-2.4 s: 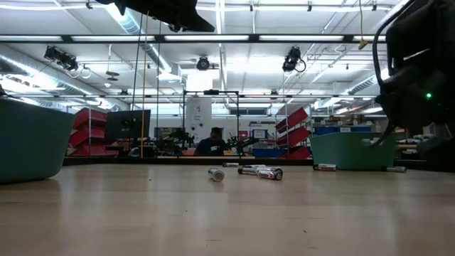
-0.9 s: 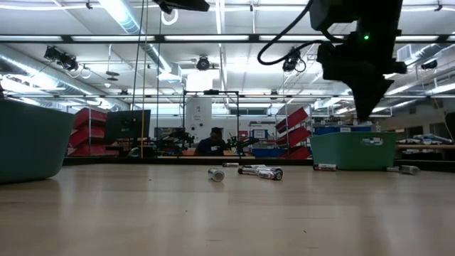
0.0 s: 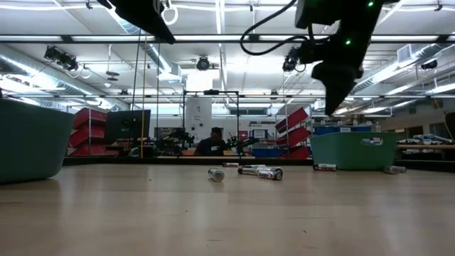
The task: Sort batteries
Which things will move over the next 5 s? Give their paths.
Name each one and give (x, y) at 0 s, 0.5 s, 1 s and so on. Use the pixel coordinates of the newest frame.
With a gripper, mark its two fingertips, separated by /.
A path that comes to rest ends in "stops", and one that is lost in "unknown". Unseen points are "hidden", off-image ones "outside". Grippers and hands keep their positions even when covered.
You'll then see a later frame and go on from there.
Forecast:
silver and black battery: (392, 170) (392, 170) (393, 170) (393, 170) (393, 170) (393, 170) (383, 167) (334, 138) (257, 73) (246, 50) (243, 41)
robot's left gripper: (173, 43)/(173, 43) (207, 62)/(207, 62) (222, 99)/(222, 99) (223, 98)/(223, 98) (216, 75)/(216, 75) (216, 76)/(216, 76) (219, 70)/(219, 70) (221, 60)/(221, 60) (235, 57)/(233, 53) (237, 43)/(237, 36) (237, 36)/(238, 28)
robot's right gripper: (328, 115)/(328, 115) (338, 84)/(338, 84) (366, 89)/(367, 89) (380, 111)/(387, 109) (401, 150)/(410, 145) (389, 178)/(401, 175) (392, 180)/(393, 180) (328, 143)/(329, 143) (256, 75)/(256, 76) (243, 50)/(244, 52) (241, 43)/(241, 44)

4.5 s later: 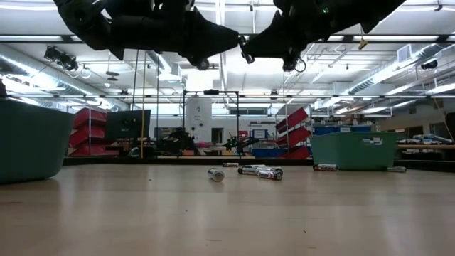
silver and black battery: (246, 50) (243, 41) (242, 37) (241, 35) (241, 35) (241, 35) (239, 29) (232, 14) (192, 3) hidden (3, 42)
robot's left gripper: (237, 43)/(237, 36) (237, 36)/(238, 28) (238, 32)/(238, 24) (241, 30)/(242, 22) (241, 28)/(242, 22) (241, 26)/(241, 23) (240, 19)/(241, 16) (232, 5)/(233, 2) outside (111, 38)/(113, 31) (18, 56)/(23, 49)
robot's right gripper: (243, 50)/(244, 52) (241, 43)/(241, 44) (239, 38)/(239, 39) (238, 36)/(238, 37) (238, 37)/(239, 38) (238, 35)/(238, 36) (238, 35)/(239, 38) (239, 39)/(241, 42) (245, 43)/(247, 46) stops

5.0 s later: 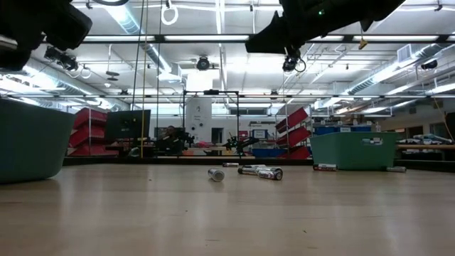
silver battery with red band: (230, 165) (230, 165) (230, 165) (230, 165) (230, 165) (230, 165) (230, 165) (229, 165) (225, 165) (226, 155) (232, 105)
robot's left gripper: (18, 56)/(23, 49) outside outside (139, 33)/(143, 22) (207, 89)/(209, 90) (228, 133)/(231, 134) (227, 154)/(228, 154) (228, 159)/(229, 160) (225, 167)/(226, 168) (223, 170)/(223, 170) (237, 118)/(237, 117)
robot's right gripper: (246, 47)/(247, 49) (246, 47)/(247, 49) (247, 52)/(249, 54) (256, 64)/(258, 64) (289, 40)/(291, 42) (299, 54)/(300, 56) (299, 57)/(301, 58) (300, 59)/(301, 60) (300, 59)/(301, 60) (299, 60)/(301, 61) (302, 68)/(303, 69)

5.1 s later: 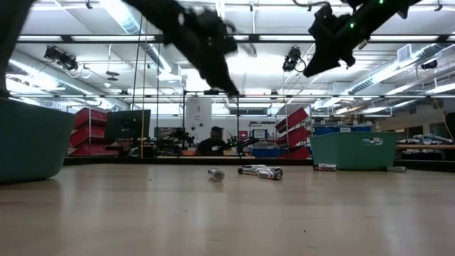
silver and black battery: (216, 174) (216, 174) (216, 174) (216, 174) (216, 174) (216, 174) (216, 174) (216, 174) (216, 174) (226, 175) (235, 175)
robot's left gripper: (237, 95)/(237, 95) (132, 20)/(132, 20) outside outside (34, 63)/(21, 55) (198, 76)/(193, 77) (208, 131)/(199, 132) (221, 149)/(211, 151) (226, 154)/(208, 157) (226, 172)/(208, 174) (226, 181)/(207, 183)
robot's right gripper: (303, 75)/(305, 76) (299, 79)/(300, 81) (292, 67)/(293, 69) (290, 60)/(291, 62) (290, 61)/(291, 63) (291, 61)/(292, 63) (291, 62)/(292, 64) (292, 63)/(293, 65) stops

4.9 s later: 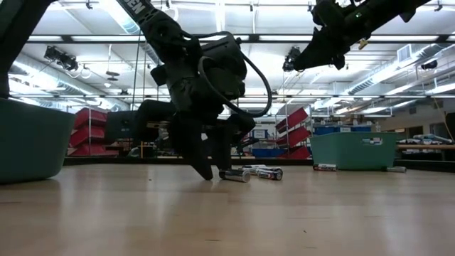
silver and black battery: (235, 175) (237, 175) (239, 175) (233, 175) (215, 62) (107, 15) hidden hidden hidden hidden hidden
robot's left gripper: (225, 181)/(206, 183) (238, 176)/(220, 179) (236, 182)/(226, 183) (230, 177)/(227, 177) (210, 67)/(209, 66) (101, 19)/(101, 17) outside (1, 97)/outside outside outside (125, 19)/(126, 9)
robot's right gripper: (293, 66)/(294, 68) (293, 66)/(294, 68) (294, 66)/(295, 68) (294, 67)/(295, 68) (294, 66)/(295, 68) (291, 63)/(292, 65) (289, 59)/(290, 61) (289, 59)/(290, 61) (288, 56)/(289, 59) (288, 58)/(289, 60) (275, 80)/(277, 82)

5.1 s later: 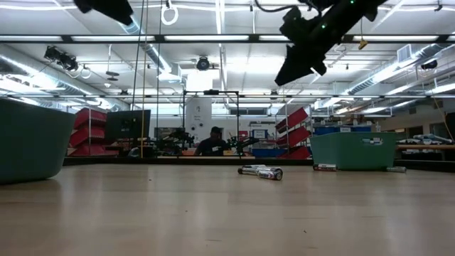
silver battery with red band: (325, 167) (325, 167) (325, 167) (325, 167) (325, 167) (325, 167) (328, 168) (330, 168) (300, 144) (269, 119) (239, 95)
robot's left gripper: (131, 25)/(130, 16) (189, 64)/(188, 62) (209, 32)/(213, 29) (208, 38)/(212, 35) (199, 56)/(204, 56) (197, 65)/(201, 65) (196, 67)/(200, 67) (196, 67)/(200, 67) (206, 70)/(207, 68) (229, 88)/(231, 86) (234, 81)/(237, 79)
robot's right gripper: (276, 83)/(277, 84) (298, 120)/(300, 120) (304, 140)/(305, 138) (315, 146)/(310, 144) (318, 154)/(313, 149) (316, 155)/(312, 151) (329, 166)/(323, 162) (332, 175)/(327, 172) (314, 173)/(313, 172) (251, 109)/(250, 109) (236, 93)/(236, 93)

